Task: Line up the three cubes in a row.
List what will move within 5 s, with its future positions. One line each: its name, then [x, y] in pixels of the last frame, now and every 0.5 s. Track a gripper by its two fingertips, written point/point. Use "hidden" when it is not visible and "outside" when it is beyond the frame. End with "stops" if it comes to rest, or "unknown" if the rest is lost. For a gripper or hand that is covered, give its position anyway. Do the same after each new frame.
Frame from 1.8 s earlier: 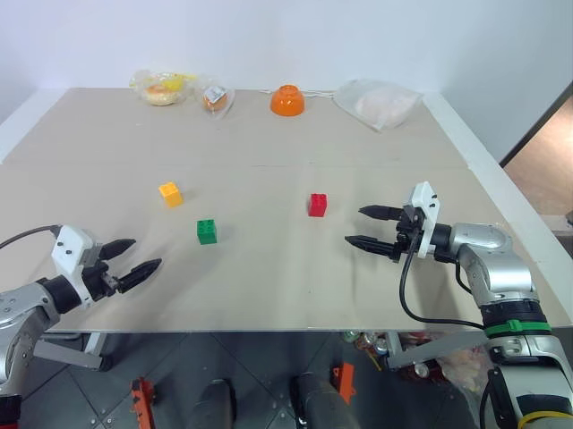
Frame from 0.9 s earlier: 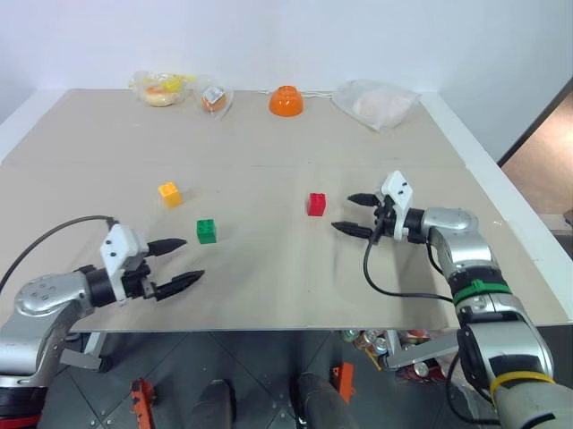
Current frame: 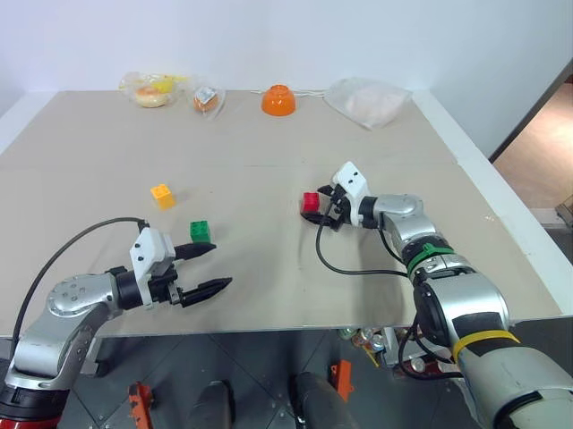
red cube: [310, 204] [308, 205] [303, 231] [301, 234] [300, 238] [299, 238] [299, 239] [301, 239] [302, 239] [302, 239] [307, 239]
green cube: [200, 233] [200, 233] [200, 233] [200, 233] [200, 233] [199, 233] [199, 233] [202, 233] [206, 232] [210, 231] [215, 229]
left gripper: [217, 246]/[233, 279] [215, 246]/[232, 278] [192, 240]/[210, 267] [192, 240]/[211, 266] [192, 239]/[211, 265] [176, 238]/[197, 262] [154, 236]/[177, 257] [170, 229]/[191, 248] [182, 223]/[201, 242] [191, 225]/[207, 244] [203, 227]/[218, 246]
right gripper: [317, 189]/[300, 214] [312, 196]/[298, 212] [304, 220]/[295, 239] [303, 224]/[293, 242] [301, 228]/[291, 246] [328, 213]/[319, 239] [349, 197]/[342, 228] [326, 208]/[321, 243] [312, 214]/[309, 252] [315, 212]/[311, 249] [317, 210]/[312, 248]

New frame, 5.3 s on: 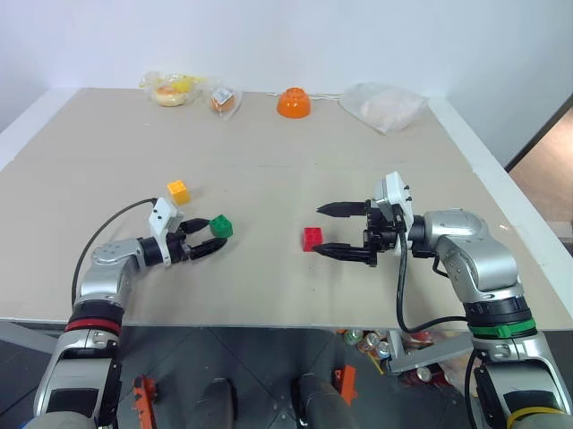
green cube: [221, 227] [219, 225] [240, 229] [266, 233] [266, 235] [264, 236] [270, 239] [266, 242] stops
left gripper: [211, 221]/[227, 239] [214, 223]/[230, 232] [236, 225]/[249, 237] [264, 227]/[274, 244] [265, 229]/[274, 247] [262, 230]/[272, 247] [269, 231]/[278, 252] [269, 229]/[275, 260] [220, 223]/[236, 245] [170, 217]/[196, 231] [141, 206]/[172, 214]
right gripper: [316, 210]/[312, 248] [316, 209]/[311, 248] [327, 212]/[320, 250] [341, 216]/[331, 252] [343, 215]/[333, 252] [343, 214]/[333, 251] [346, 214]/[335, 251] [346, 211]/[335, 248] [330, 200]/[318, 237] [315, 190]/[302, 226] [307, 184]/[292, 220]

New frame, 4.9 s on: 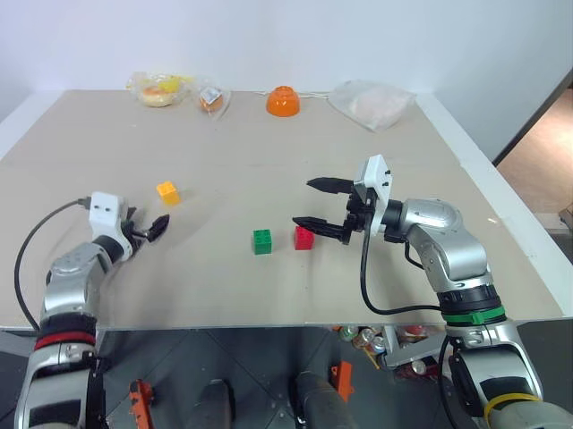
yellow cube: [167, 193] [171, 192] [174, 191] [176, 191] [199, 195] [208, 219] [218, 235] [225, 239] [225, 240] [221, 241] [215, 242]
left gripper: [137, 207]/[169, 214] [151, 199]/[180, 208] [158, 191]/[184, 200] [168, 189]/[187, 194] [193, 192]/[211, 199] [205, 214]/[219, 229] [216, 230]/[229, 245] [222, 233]/[235, 248] [227, 229]/[237, 253] [213, 229]/[222, 260] [174, 233]/[187, 260]
right gripper: [306, 183]/[292, 219] [309, 183]/[294, 220] [310, 182]/[296, 220] [310, 182]/[296, 219] [311, 182]/[297, 219] [319, 184]/[304, 222] [335, 198]/[323, 236] [332, 204]/[323, 243] [333, 203]/[323, 242] [333, 203]/[323, 242] [338, 204]/[328, 242]

